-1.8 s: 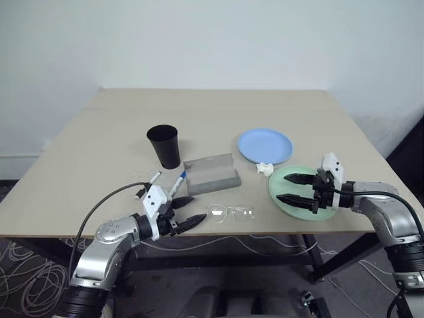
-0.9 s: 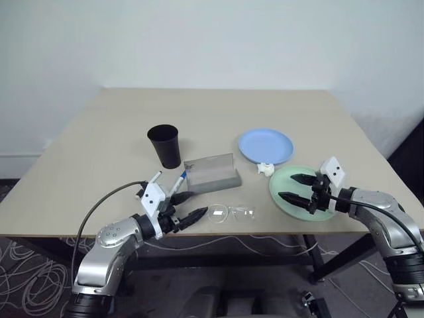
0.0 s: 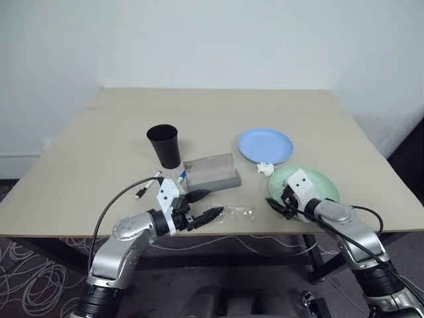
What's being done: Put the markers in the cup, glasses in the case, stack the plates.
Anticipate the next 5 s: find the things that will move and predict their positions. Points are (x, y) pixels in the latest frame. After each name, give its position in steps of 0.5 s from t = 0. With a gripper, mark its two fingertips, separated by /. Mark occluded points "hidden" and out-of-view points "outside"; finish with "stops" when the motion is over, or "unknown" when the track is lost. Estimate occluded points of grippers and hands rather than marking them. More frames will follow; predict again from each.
green plate: (305, 193) (317, 195) (324, 192) (330, 179) (315, 157) (302, 152) (298, 150) (299, 146) (280, 126) (263, 131) (260, 142)
left gripper: (211, 191)/(224, 207) (211, 190)/(225, 207) (211, 189)/(225, 205) (211, 188)/(225, 204) (212, 186)/(226, 202) stops
right gripper: (284, 187)/(266, 198) (286, 193)/(277, 197) (293, 189)/(286, 193) (298, 179)/(294, 182) (286, 156)/(282, 160) (277, 144)/(267, 152) (284, 154)/(274, 161) (289, 158)/(284, 163) (277, 144)/(274, 148) (270, 144)/(263, 150) (272, 151)/(261, 162)

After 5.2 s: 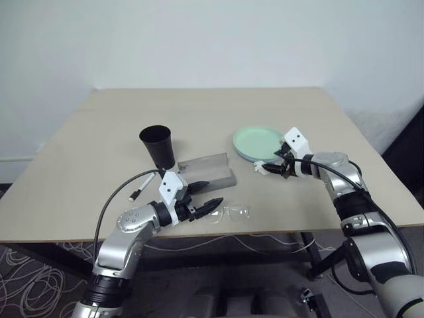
crumpled white tissue: (262, 168) (262, 168) (268, 165) (268, 136) (251, 148) (246, 150) (248, 150) (248, 150) (252, 151) (256, 151) (257, 152)
clear glasses: (227, 213) (227, 213) (225, 213) (223, 213) (222, 214) (220, 214) (222, 213) (222, 213) (224, 211) (226, 208) (225, 200)
black-capped marker: (142, 187) (142, 187) (140, 187) (138, 188) (136, 189) (134, 190) hidden hidden hidden hidden hidden
left gripper: (209, 182)/(223, 198) (211, 180)/(225, 196) (209, 181)/(223, 197) (209, 180)/(223, 196) (209, 180)/(223, 196) (207, 184)/(217, 203) (217, 193)/(214, 215) (225, 201)/(219, 221) (225, 204)/(221, 217) (224, 206)/(223, 212) (222, 200)/(222, 203)
right gripper: (274, 153)/(262, 166) (266, 164)/(252, 173) (267, 164)/(261, 171) (266, 135)/(261, 141) (271, 134)/(257, 147) (276, 162)/(263, 178) (270, 181)/(260, 199) (270, 186)/(257, 203) stops

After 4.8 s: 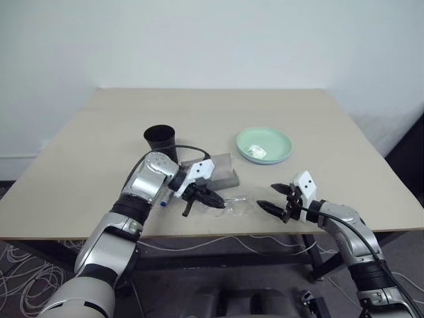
clear glasses: (227, 205) (221, 193) (215, 182) (212, 185) (214, 199) (215, 202) (215, 202) (216, 203) (218, 204) stops
gray glasses case: (210, 174) (211, 175) (211, 175) (212, 178) (213, 188) (214, 194) (215, 196) (216, 197) stops
left gripper: (225, 204)/(225, 207) (219, 194)/(219, 197) (214, 183)/(214, 186) (211, 187)/(211, 190) (212, 200)/(211, 203) (215, 201)/(214, 205) (218, 179)/(218, 190) (213, 167)/(213, 174) (210, 173)/(210, 176) (208, 171)/(209, 175) (207, 169)/(208, 172)
right gripper: (270, 185)/(256, 201) (271, 186)/(257, 202) (273, 187)/(258, 203) (273, 187)/(258, 202) (272, 187)/(257, 201) (271, 187)/(256, 202) (270, 187)/(255, 202) (270, 184)/(255, 199) (271, 178)/(256, 194) (264, 181)/(252, 199) (253, 194)/(248, 204)

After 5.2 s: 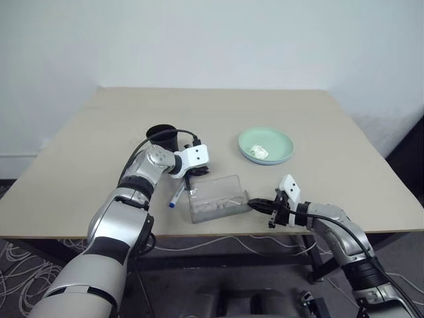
gray glasses case: (218, 199) (218, 201) (218, 202) (218, 204) (220, 206) (221, 211) stops
left gripper: (208, 170)/(209, 172) (218, 174)/(218, 177) (226, 171)/(226, 174) (227, 165)/(227, 167) (219, 184)/(219, 186) (224, 206)/(223, 209) (213, 166)/(213, 169) (178, 174)/(195, 182) (171, 180)/(189, 186) (173, 183)/(191, 186) (179, 176)/(185, 178)
right gripper: (248, 201)/(248, 204) (247, 199)/(246, 201) (246, 195)/(246, 197) (251, 189)/(250, 192) (258, 184)/(258, 187) (258, 184)/(258, 187) (256, 182)/(255, 184) (255, 183)/(254, 185) stops

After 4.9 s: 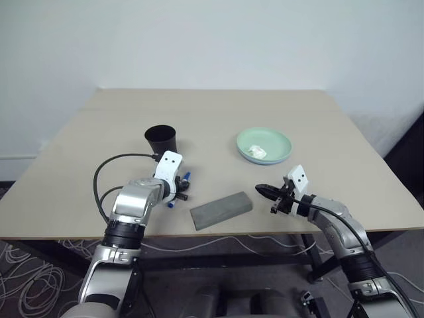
blue-capped marker: (179, 190) (169, 155) (158, 119) (156, 124) (158, 140) (158, 150) (157, 151) (157, 151) (157, 151) hidden hidden
black-capped marker: hidden hidden (147, 185) (147, 185) (147, 185) (143, 187) (141, 187) (141, 187) (141, 187) (169, 179) (159, 125)
left gripper: (182, 184)/(187, 185) (169, 147)/(176, 149) (157, 111)/(164, 113) (149, 104)/(162, 108) (147, 98)/(170, 105) (136, 98)/(162, 107) (125, 142)/(148, 149) (131, 174)/(149, 182) (139, 181)/(147, 186) (170, 176)/(174, 179) (157, 120)/(163, 122)

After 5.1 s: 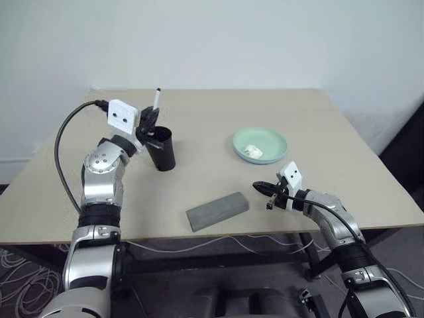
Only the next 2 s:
left gripper: (152, 107)/(158, 109) (150, 109)/(157, 110) (156, 109)/(163, 110) (156, 109)/(171, 114) (161, 97)/(178, 102)
right gripper: (253, 183)/(252, 185) (252, 182)/(252, 184) (252, 174)/(251, 176) (251, 164)/(250, 166) (250, 164)/(250, 166)

